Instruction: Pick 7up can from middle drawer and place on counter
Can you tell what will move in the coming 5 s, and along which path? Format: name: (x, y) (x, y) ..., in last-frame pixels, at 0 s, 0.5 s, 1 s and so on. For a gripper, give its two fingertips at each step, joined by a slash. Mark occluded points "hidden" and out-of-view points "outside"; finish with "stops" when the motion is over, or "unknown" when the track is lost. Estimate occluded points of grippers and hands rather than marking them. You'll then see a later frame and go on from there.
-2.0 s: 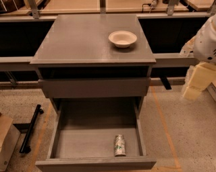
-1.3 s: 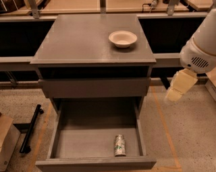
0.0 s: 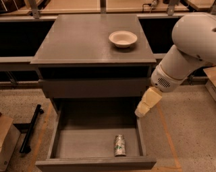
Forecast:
robot gripper with yellow fingers: (138, 115)/(144, 103) (130, 113)/(139, 103) (124, 113)/(134, 103) (117, 113)/(129, 103) (111, 114)/(124, 104) (108, 119)/(123, 109) (107, 122)/(125, 111) (104, 124)/(124, 115) (101, 127)/(123, 119) (100, 130)/(125, 123) (101, 133)/(128, 127)

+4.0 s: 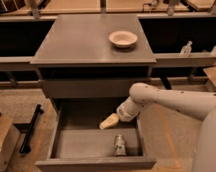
silver and green 7up can: (120, 145) (120, 145) (120, 145) (120, 145) (120, 145) (119, 146) (117, 146) (115, 145) (111, 141) (109, 135) (109, 126)
robot gripper with yellow fingers: (101, 127)/(123, 119) (100, 130)/(125, 123) (101, 133)/(128, 127) (103, 136)/(130, 132) (105, 142)/(130, 138) (108, 147)/(127, 143) (110, 146)/(124, 142) (109, 143)/(122, 140) (105, 138)/(116, 135) (102, 131)/(112, 128) (102, 123)/(110, 119)

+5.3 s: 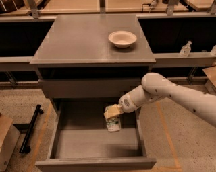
silver and green 7up can: (113, 119) (114, 107) (114, 105) (112, 87) (108, 63) (109, 58) (108, 57) (109, 47) (107, 42) (105, 40) (102, 41)
robot gripper with yellow fingers: (105, 116)/(112, 112) (107, 105)/(112, 101) (107, 103)/(112, 99) (104, 85)/(110, 81) (100, 62)/(106, 58) (100, 57)/(106, 53) (100, 56)/(106, 51) (101, 46)/(107, 42) (100, 42)/(105, 37) (99, 39)/(104, 34) (96, 40)/(101, 35)

